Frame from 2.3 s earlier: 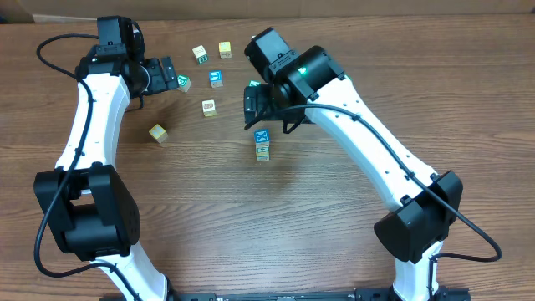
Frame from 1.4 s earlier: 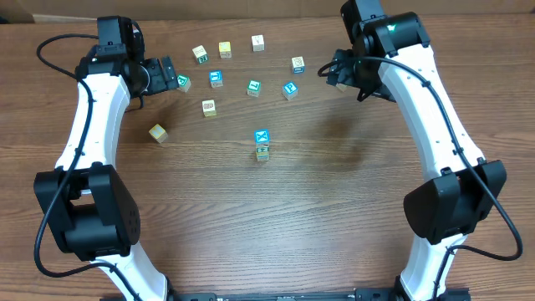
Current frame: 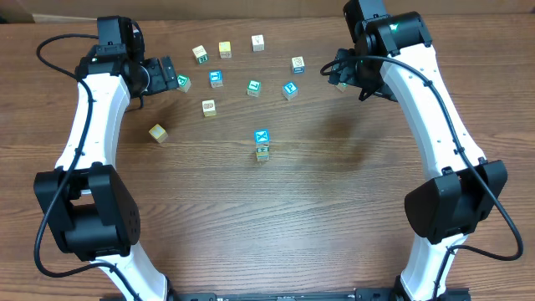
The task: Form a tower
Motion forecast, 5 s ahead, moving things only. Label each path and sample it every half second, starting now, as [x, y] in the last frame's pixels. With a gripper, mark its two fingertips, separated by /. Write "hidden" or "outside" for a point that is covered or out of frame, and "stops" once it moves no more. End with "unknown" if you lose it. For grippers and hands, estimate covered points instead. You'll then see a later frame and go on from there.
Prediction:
robot's left gripper: [134, 90]/[172, 78] [134, 90]/[172, 78] [134, 90]/[172, 78] [135, 93]/[172, 81] [139, 108]/[177, 102] [140, 127]/[179, 124] [148, 158]/[186, 157] [152, 174]/[190, 174] [153, 188]/[191, 188] [150, 199]/[189, 197] [148, 203]/[187, 200]

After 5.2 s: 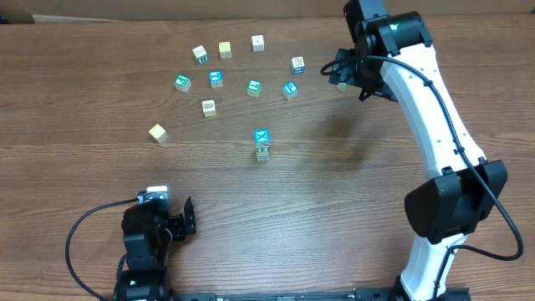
robot's left gripper: [148, 205]/[187, 202] [137, 187]/[180, 184] [129, 179]/[175, 176] stops
robot's right gripper: [343, 80]/[386, 91] [343, 80]/[386, 91] [343, 80]/[386, 91] [343, 80]/[386, 91] [343, 80]/[386, 91] [343, 79]/[386, 91] [340, 60]/[370, 68] [278, 96]/[314, 95] [249, 130]/[283, 126] [251, 143]/[283, 138] [249, 143]/[276, 140]

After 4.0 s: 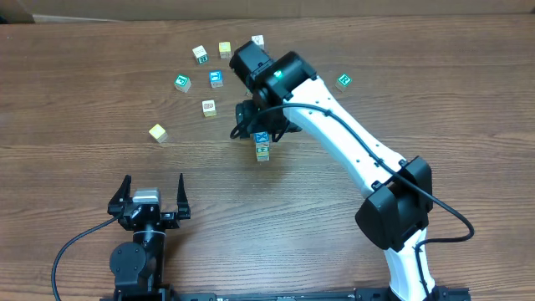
robot's right gripper: [248, 131]/[282, 126] [250, 142]/[282, 138] [248, 144]/[276, 140] [251, 142]/[274, 139] [255, 141]/[272, 139] [256, 141]/[270, 139] [257, 140]/[269, 139] [256, 141]/[268, 140] [249, 141]/[274, 140] [255, 97]/[290, 100] [328, 74]/[367, 88]

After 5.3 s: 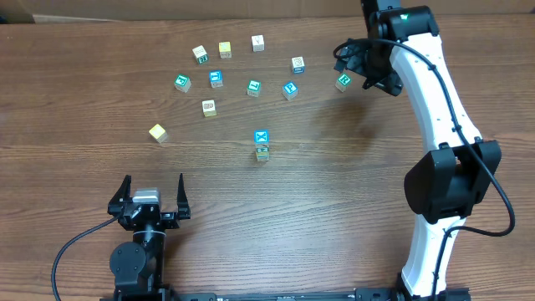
robot's right gripper: [345, 70]/[383, 86] [347, 69]/[384, 86] [347, 69]/[385, 86] [348, 64]/[387, 81] [361, 45]/[403, 65] [357, 71]/[402, 80] [353, 121]/[393, 126] [351, 166]/[389, 171] [353, 172]/[390, 177] [357, 180]/[395, 185] [358, 179]/[395, 180]

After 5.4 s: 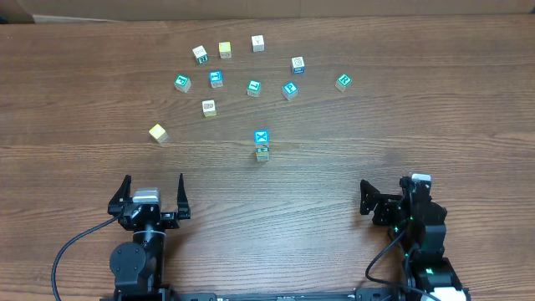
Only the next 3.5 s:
robot's right gripper: [365, 183]/[402, 186] [372, 174]/[411, 174] [381, 168]/[424, 165] [368, 173]/[411, 164] stops

